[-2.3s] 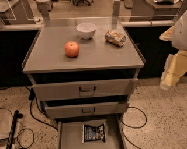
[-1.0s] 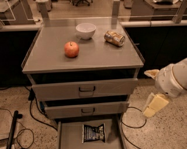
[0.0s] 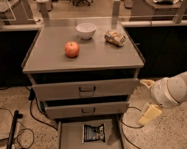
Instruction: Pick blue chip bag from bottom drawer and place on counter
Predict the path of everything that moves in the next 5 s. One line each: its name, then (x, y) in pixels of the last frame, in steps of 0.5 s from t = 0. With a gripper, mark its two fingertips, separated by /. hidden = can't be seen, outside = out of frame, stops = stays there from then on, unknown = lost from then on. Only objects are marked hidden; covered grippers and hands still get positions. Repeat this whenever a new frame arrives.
robot gripper: (140, 81)/(140, 124) (135, 90)/(134, 130) (131, 100)/(127, 136) (127, 107)/(122, 140) (124, 109)/(119, 142) (121, 112)/(116, 144) (116, 117)/(112, 146) (110, 125)/(108, 148) (106, 124)/(102, 148) (106, 122)/(101, 148) (106, 122)/(100, 148)

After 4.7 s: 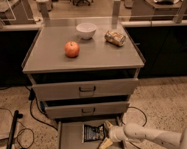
blue chip bag: (94, 133) (94, 133) (94, 133) (94, 133) (94, 133) (92, 134) (90, 134) (91, 135) (90, 136) (92, 136) (94, 133)
robot gripper: (106, 121)/(100, 148) (105, 122)/(99, 148) (105, 123)/(98, 148) (104, 124)/(97, 148) (102, 127)/(95, 148) (99, 129)/(95, 144) (96, 132)/(96, 139) (96, 133)/(96, 138) (96, 134)/(96, 138) (99, 133)/(98, 137) (101, 130)/(101, 134)

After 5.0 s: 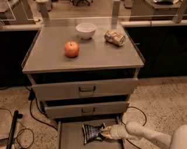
blue chip bag: (94, 133) (96, 131) (98, 130) (101, 125) (105, 115) (106, 110) (105, 106) (108, 97) (111, 88) (115, 74) (109, 63)
robot gripper: (101, 130)/(101, 134) (103, 128)/(104, 132) (106, 126)/(107, 130) (110, 121)/(110, 125) (115, 111)/(115, 115) (116, 106)/(116, 110) (115, 102)/(116, 107) (120, 93)/(121, 98) (125, 84)/(125, 89) (130, 71)/(130, 76) (124, 60)/(124, 65)

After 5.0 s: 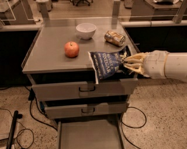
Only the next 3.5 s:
blue chip bag: (109, 63) (104, 55) (100, 48) (98, 44) (97, 45) (98, 47) stops
robot gripper: (124, 60)/(124, 65) (117, 52)/(117, 56) (111, 44)/(111, 49) (108, 39)/(108, 44) (108, 40)/(107, 45) (108, 43)/(108, 47) (109, 44)/(108, 48) (109, 44)/(108, 50)

